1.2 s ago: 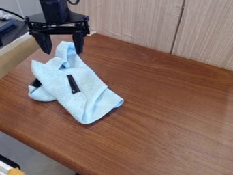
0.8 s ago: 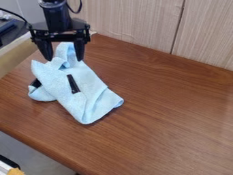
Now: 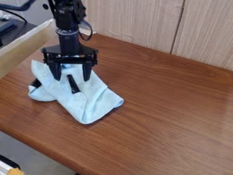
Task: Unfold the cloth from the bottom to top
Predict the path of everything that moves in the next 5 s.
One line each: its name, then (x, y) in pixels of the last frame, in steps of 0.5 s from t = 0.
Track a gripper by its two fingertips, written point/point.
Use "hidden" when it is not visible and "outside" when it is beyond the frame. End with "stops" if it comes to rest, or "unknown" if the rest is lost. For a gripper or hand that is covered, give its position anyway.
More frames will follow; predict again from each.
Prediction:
light blue cloth: (74, 87) (74, 87) (74, 86) (73, 85) (80, 80) (88, 76) (96, 71) (97, 72) (97, 73) stops
black robot gripper: (58, 80)/(86, 81) (60, 87)/(85, 88) (67, 88)/(77, 89) (68, 83)/(73, 83) (89, 72)/(94, 71) (117, 60)/(122, 60) (145, 49)/(150, 48) (147, 55)/(155, 54) (149, 62)/(161, 60) (151, 68)/(167, 66) (149, 67)/(172, 65)

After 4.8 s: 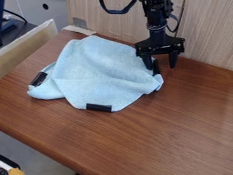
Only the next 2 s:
black robot gripper: (150, 70)/(172, 68) (147, 63)/(173, 61) (145, 43)/(173, 41) (135, 28)/(163, 24) (135, 28)/(164, 24)

